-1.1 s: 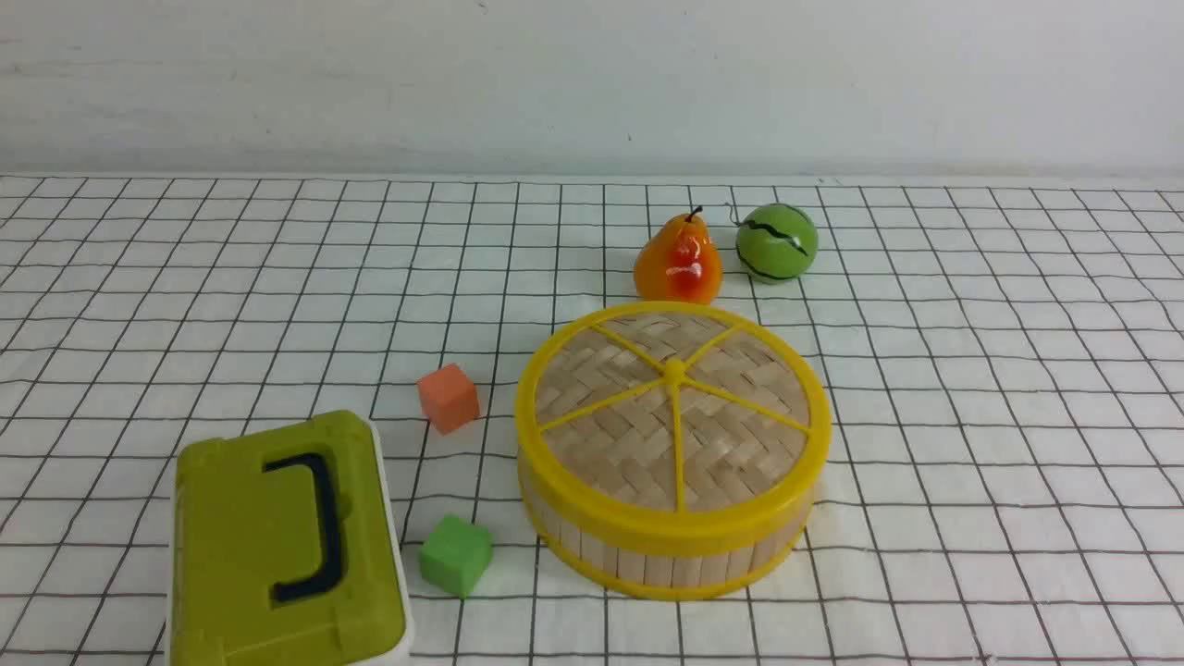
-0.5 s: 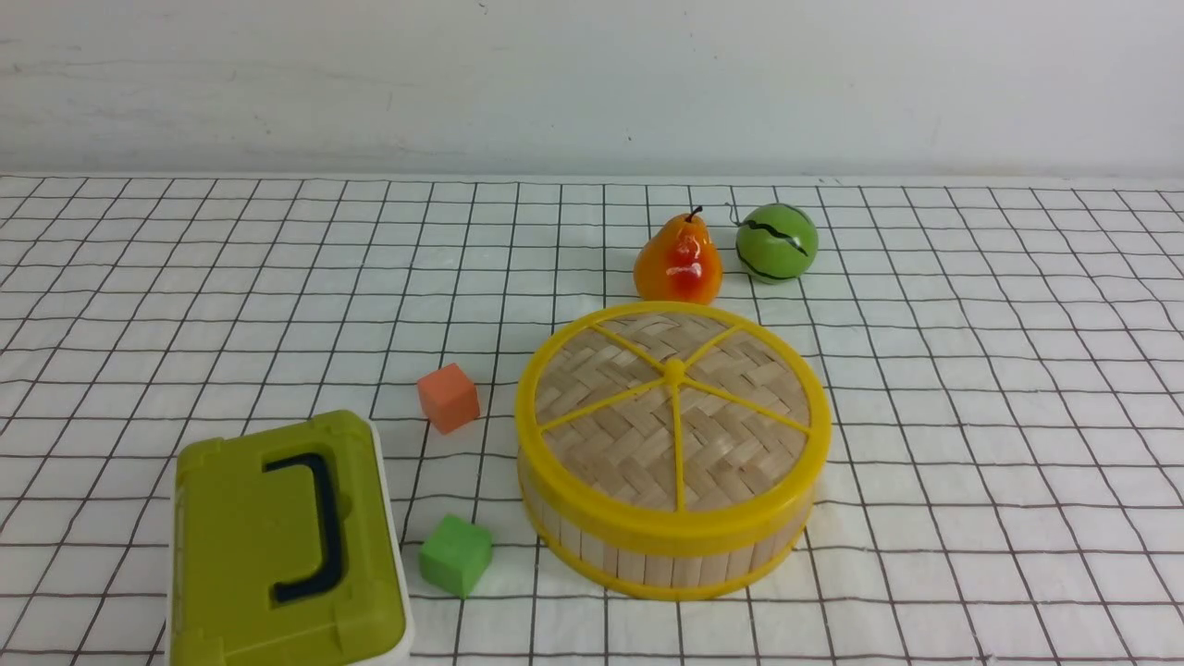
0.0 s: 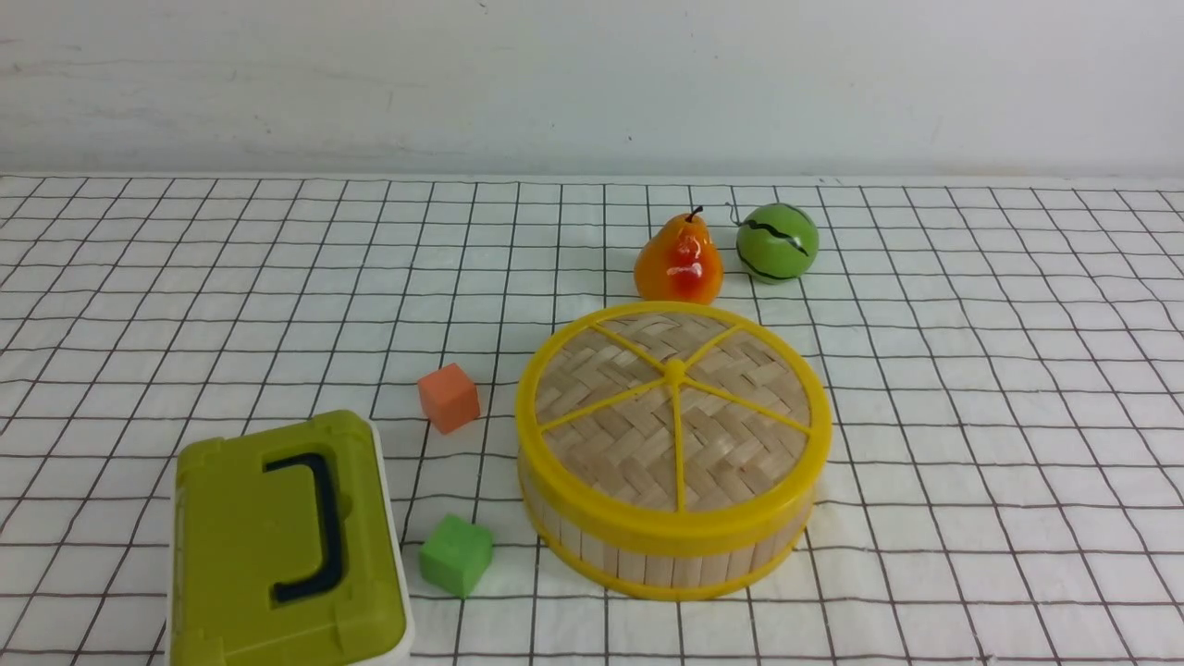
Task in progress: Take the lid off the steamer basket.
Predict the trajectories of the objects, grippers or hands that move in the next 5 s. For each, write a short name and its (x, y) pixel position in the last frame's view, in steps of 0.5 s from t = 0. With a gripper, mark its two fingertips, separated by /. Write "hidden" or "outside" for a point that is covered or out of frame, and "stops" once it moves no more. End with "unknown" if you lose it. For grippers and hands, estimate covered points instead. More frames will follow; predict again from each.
yellow-rimmed woven bamboo steamer lid: (673, 422) (673, 422) (673, 422) (673, 422) (673, 422) (673, 422) (673, 422) (786, 375) (928, 316) (1009, 348) (1004, 439)
black robot gripper: outside outside outside outside outside outside (660, 361)/(679, 361) (776, 316)/(795, 315) (921, 259)/(941, 258) (1002, 300)/(1024, 297) (996, 402)/(1022, 399)

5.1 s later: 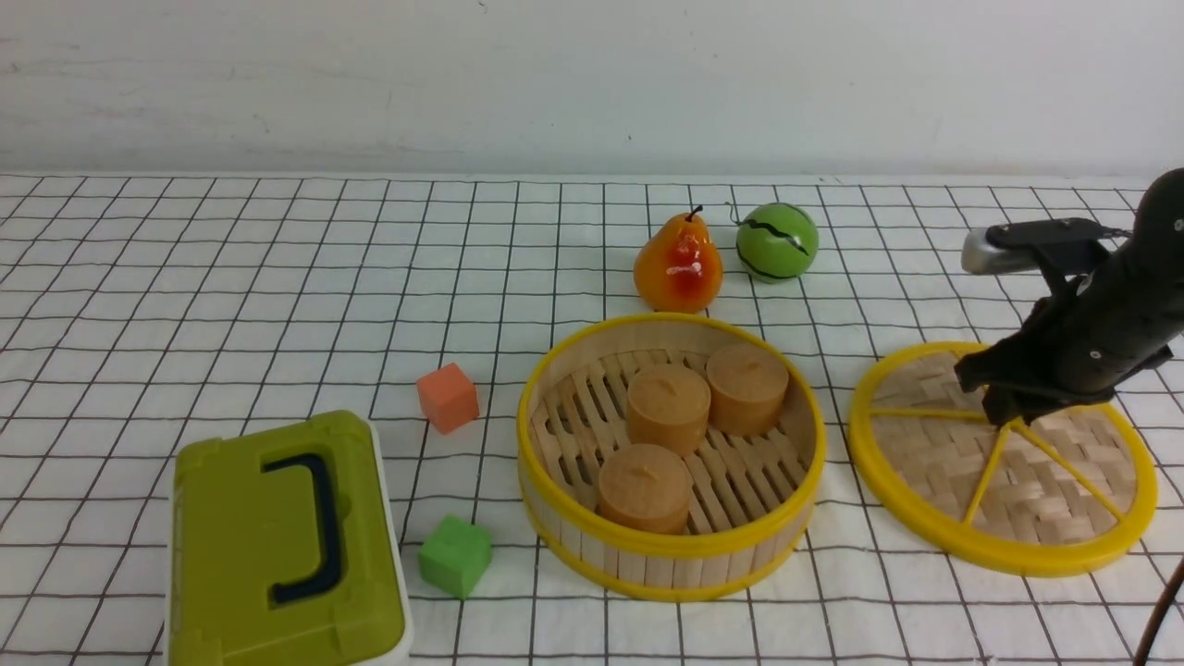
black robot gripper: (995, 422)/(1021, 420) (1080, 292)/(1103, 290) outside outside outside outside outside outside outside outside outside

